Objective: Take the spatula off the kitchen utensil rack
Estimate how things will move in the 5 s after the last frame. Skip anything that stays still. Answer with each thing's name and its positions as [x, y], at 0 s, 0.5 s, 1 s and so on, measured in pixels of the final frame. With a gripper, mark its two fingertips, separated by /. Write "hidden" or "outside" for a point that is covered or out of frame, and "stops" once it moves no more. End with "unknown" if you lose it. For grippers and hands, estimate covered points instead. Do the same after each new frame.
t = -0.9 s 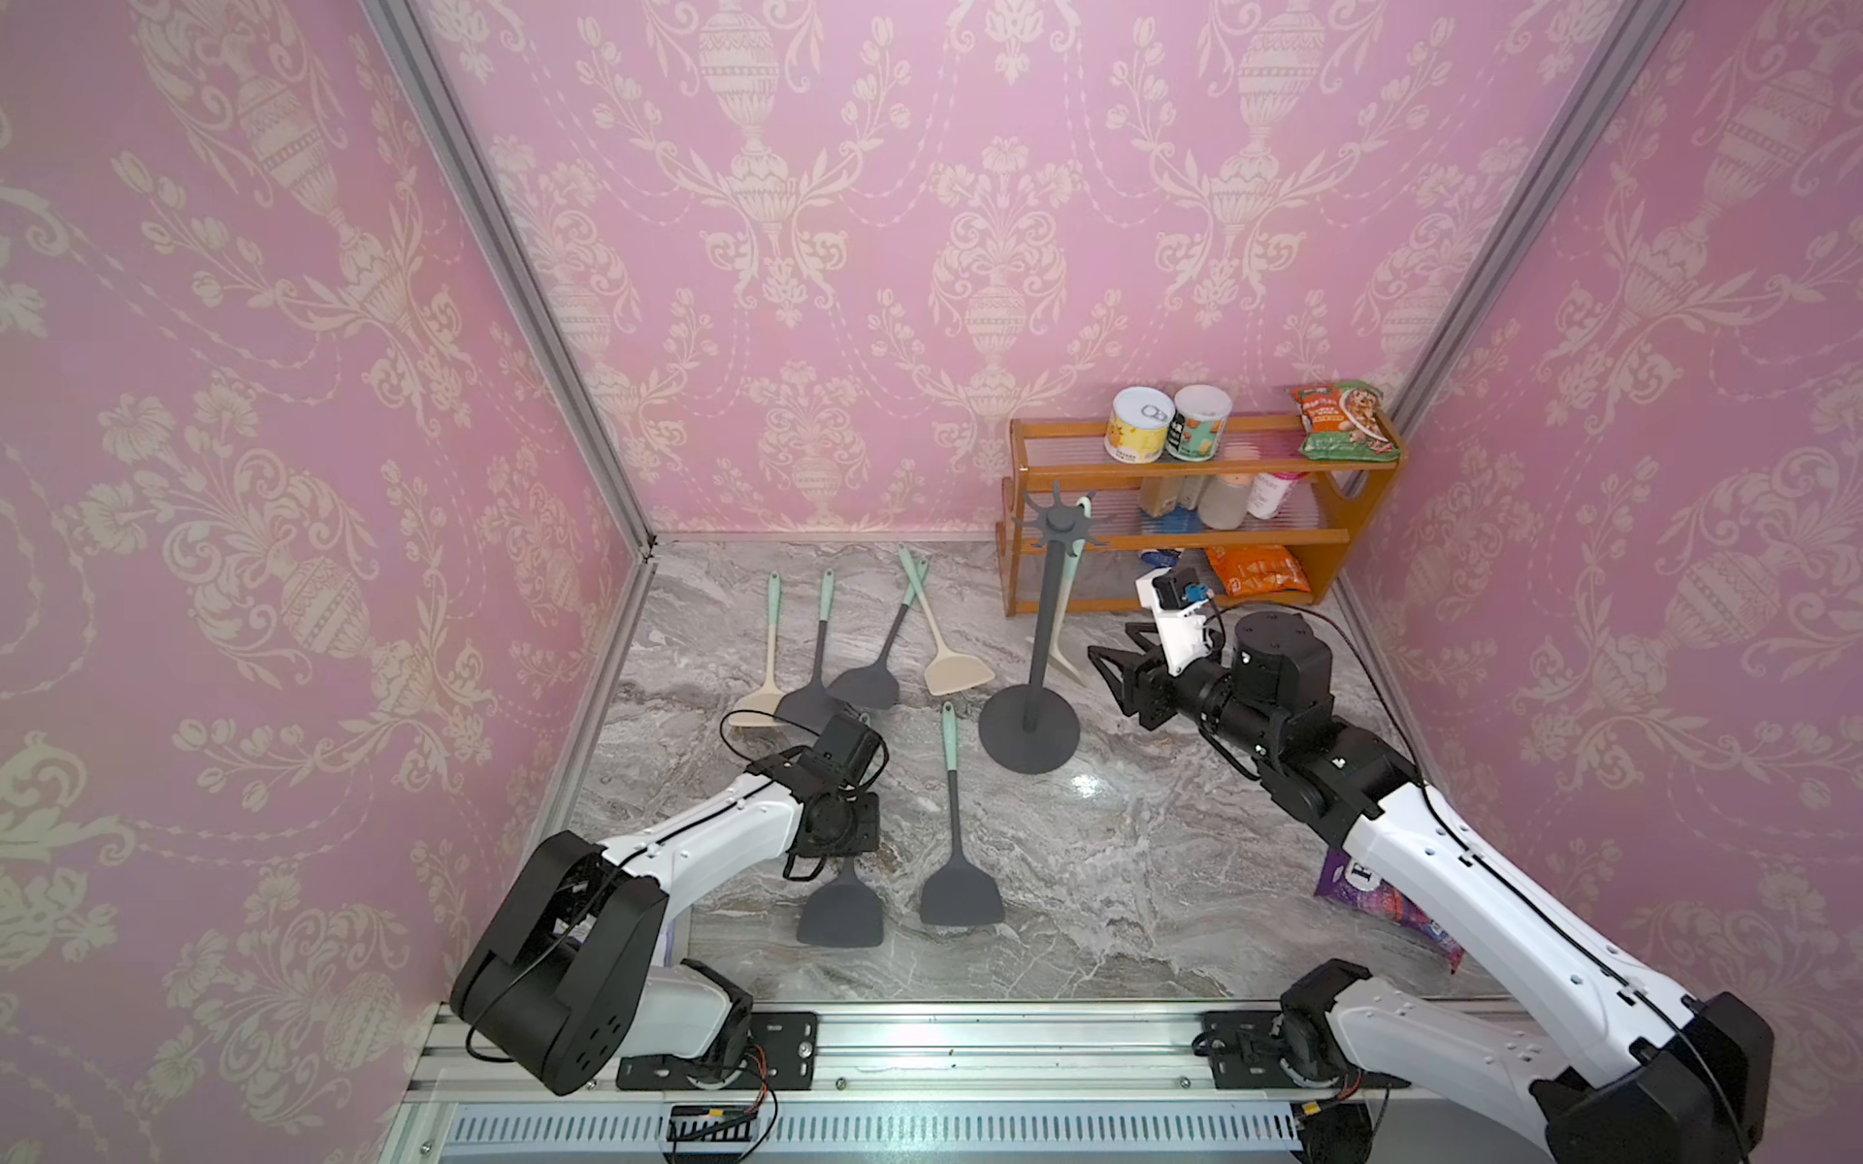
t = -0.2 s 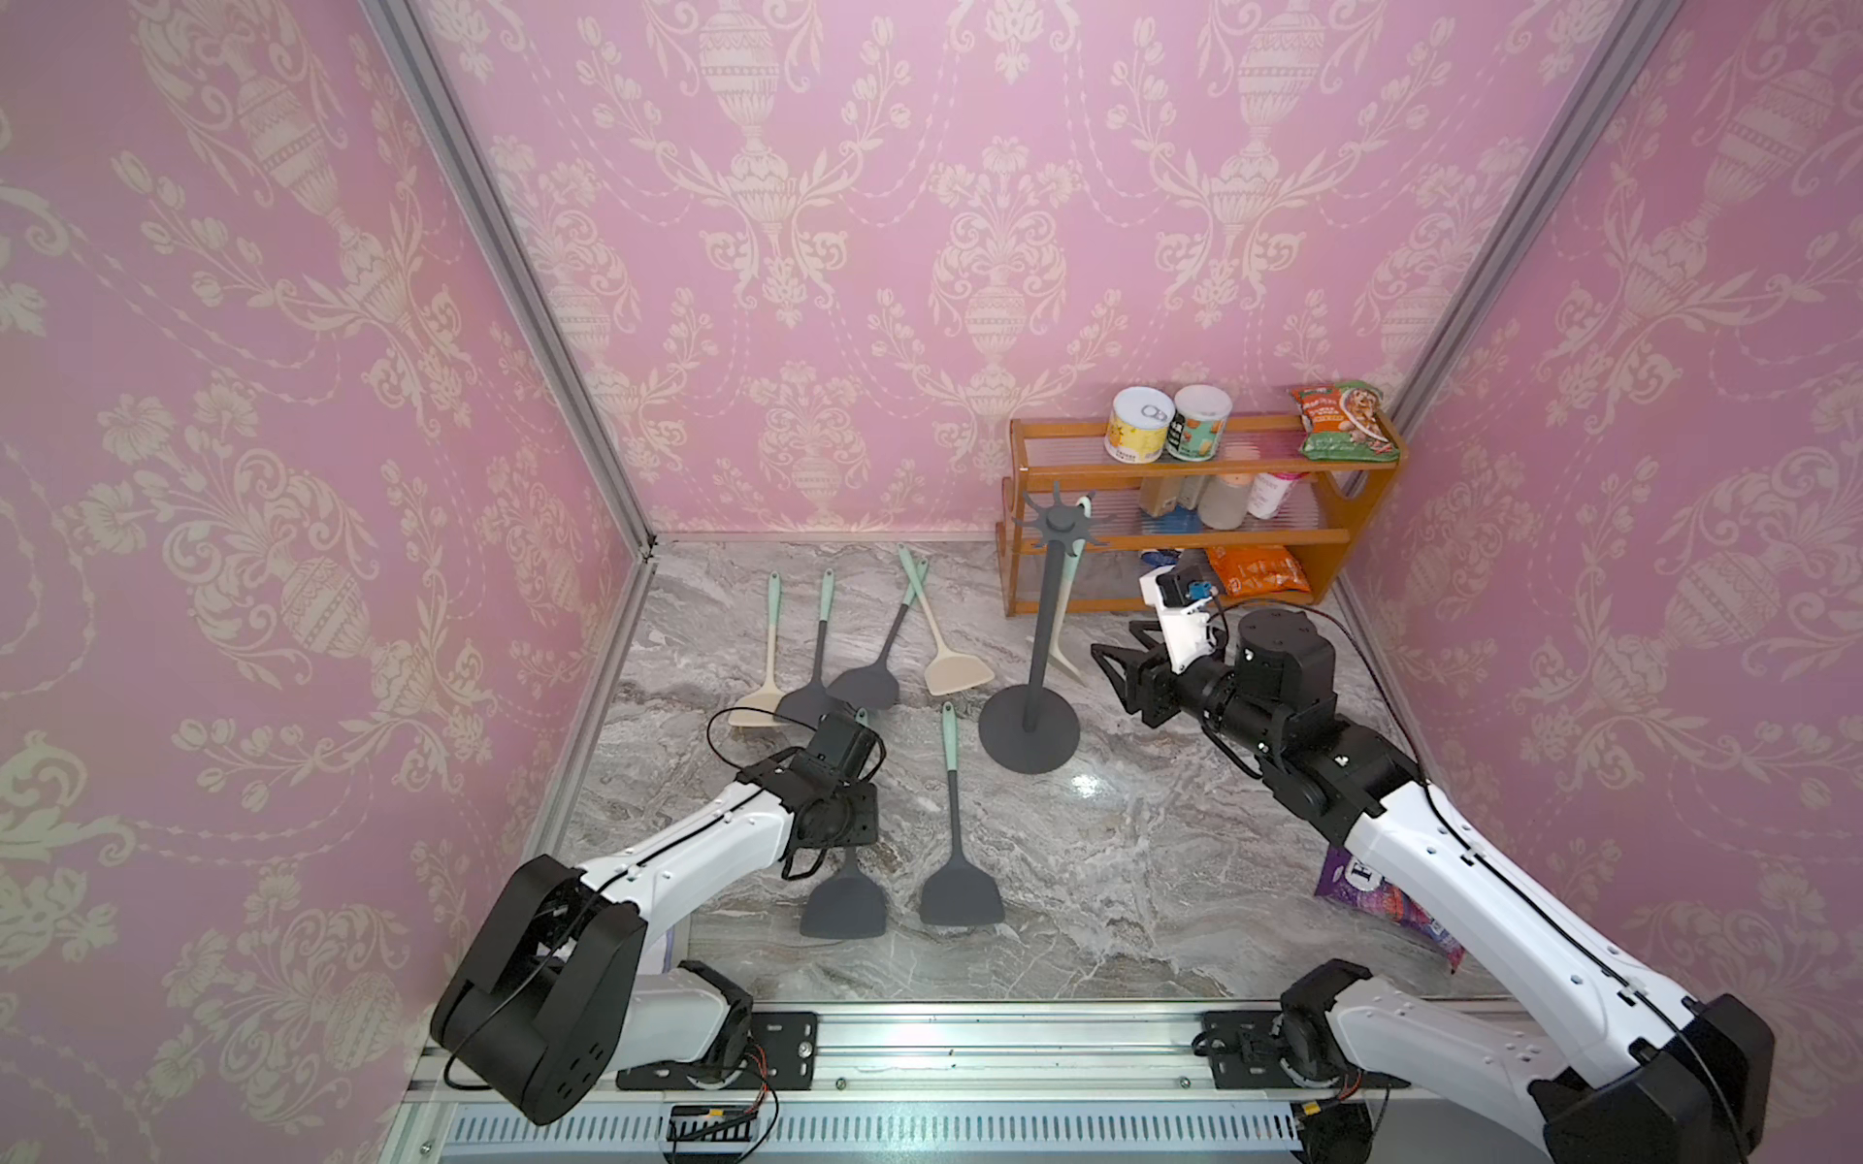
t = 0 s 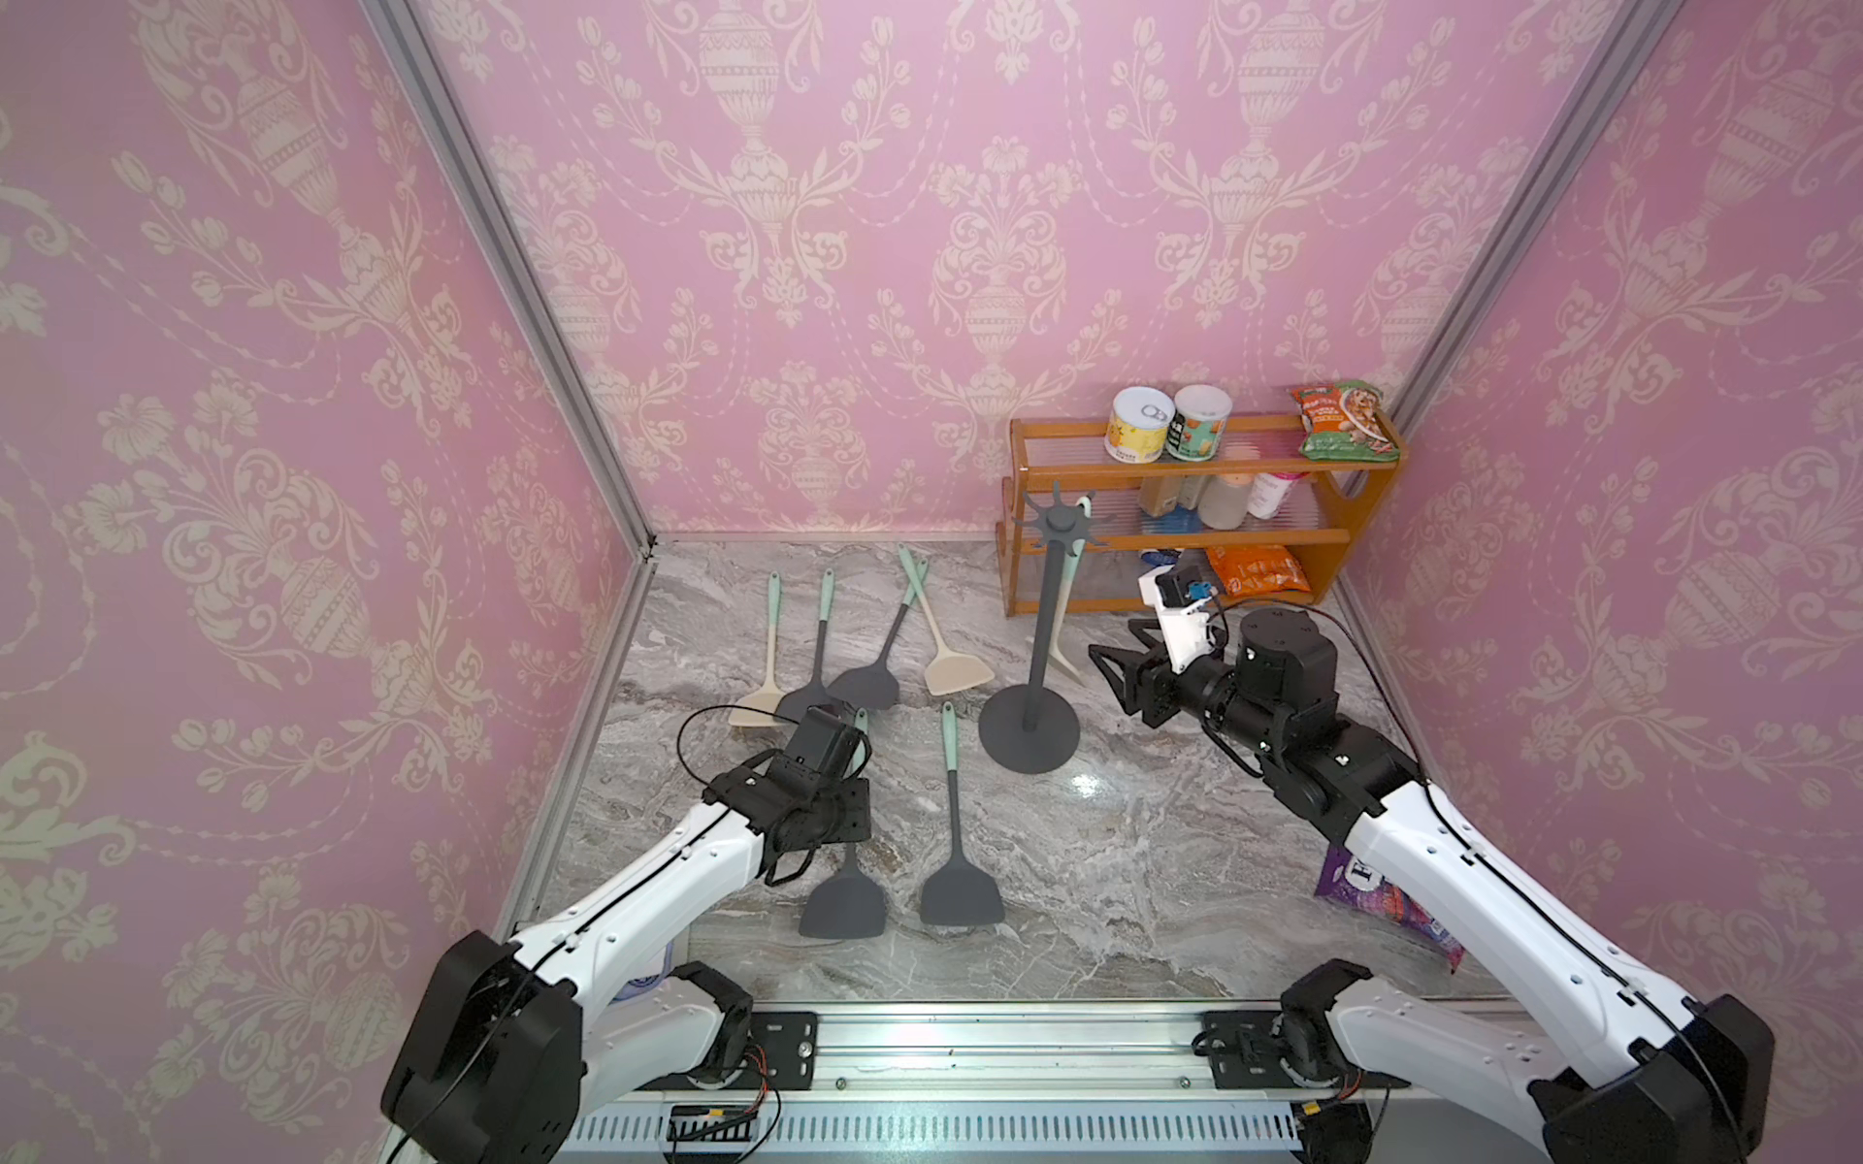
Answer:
cream spatula with mint handle: [1065, 597] [1065, 597] [1065, 597] [1065, 597] [1065, 597] [1066, 597] [1068, 604] [1097, 605] [1112, 596] [1135, 588] [1179, 608]
robot's left gripper: [828, 814]/[866, 811] [911, 713]/[957, 728] [1003, 596]/[1048, 622] [1032, 562]/[1073, 587] [1046, 552]/[1079, 574] [1050, 550]/[1082, 571] [1054, 552]/[1081, 570] [1059, 556]/[1084, 573] [1056, 555]/[1081, 572] [1054, 555]/[1081, 573] [1033, 552]/[1076, 582]
robot's right gripper: [1091, 649]/[1129, 626] [1094, 625]/[1128, 598] [1095, 582]/[1119, 555] [1083, 561]/[1096, 536] [1079, 552]/[1084, 532] [1067, 551]/[1068, 539] [1052, 557]/[1055, 551] [1075, 561]/[1081, 555] [1084, 551]/[1091, 545] [1105, 528]/[1113, 523] [1157, 543]/[1167, 539]

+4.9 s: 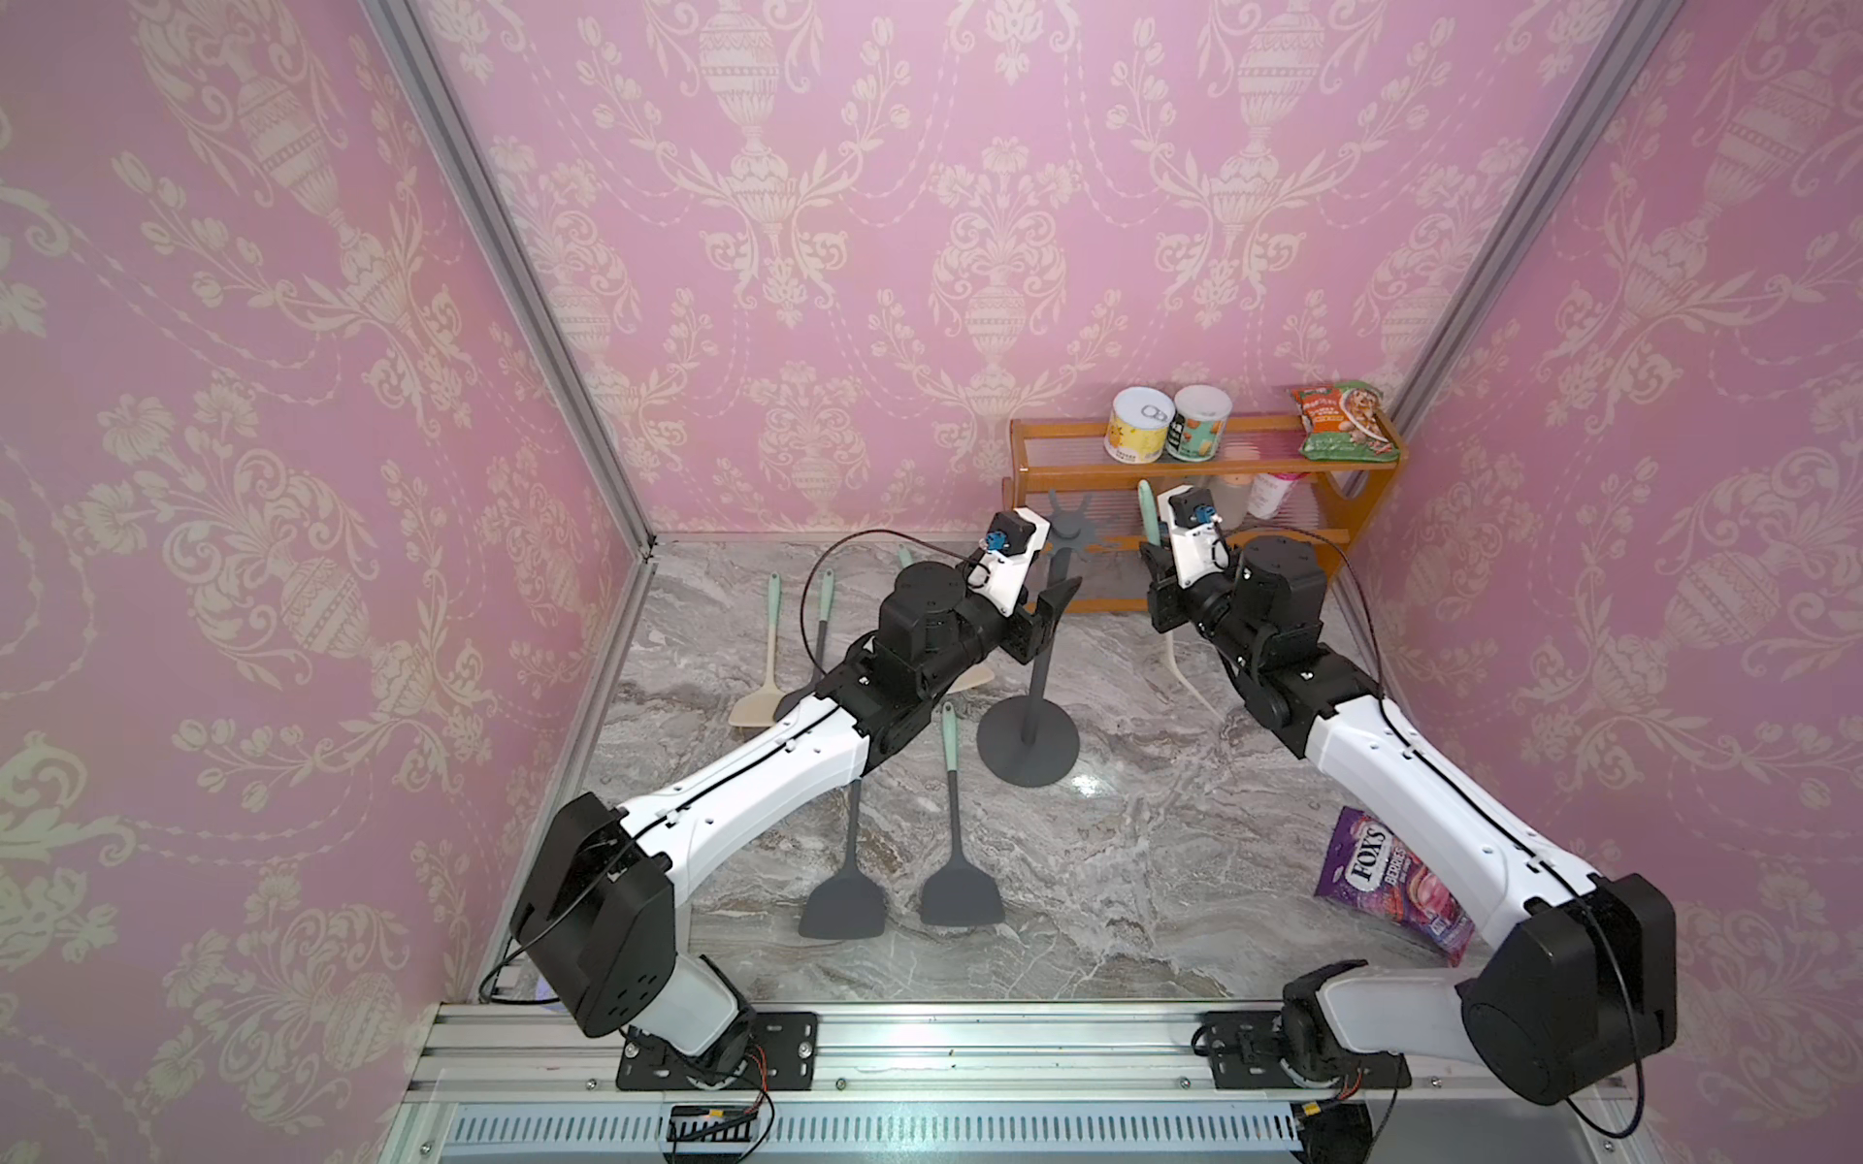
cream spatula with mint handle: [1170, 602] [1217, 629] [1221, 658] [1217, 682] [1211, 716] [1211, 742] [1206, 754] [1205, 767] stops
robot's left gripper: [1038, 554]/[1077, 581] [1017, 561]/[1064, 594] [961, 581]/[1012, 613] [923, 595]/[978, 625] [866, 609]/[944, 646] [822, 616]/[905, 648] [811, 620]/[894, 649] [808, 622]/[891, 650] [804, 623]/[887, 650] [729, 639]/[814, 637] [690, 732]/[768, 718]
robot's right gripper: [1142, 544]/[1152, 540] [1194, 544]/[1205, 541] [1203, 569]/[1213, 567] [1187, 591]/[1197, 589] [1173, 628]/[1182, 625] [1176, 652]/[1184, 648] [1180, 680]/[1187, 676] [1176, 699]/[1188, 691] [1133, 698]/[1192, 675] [1177, 663]/[1251, 661] [1193, 704]/[1264, 708]

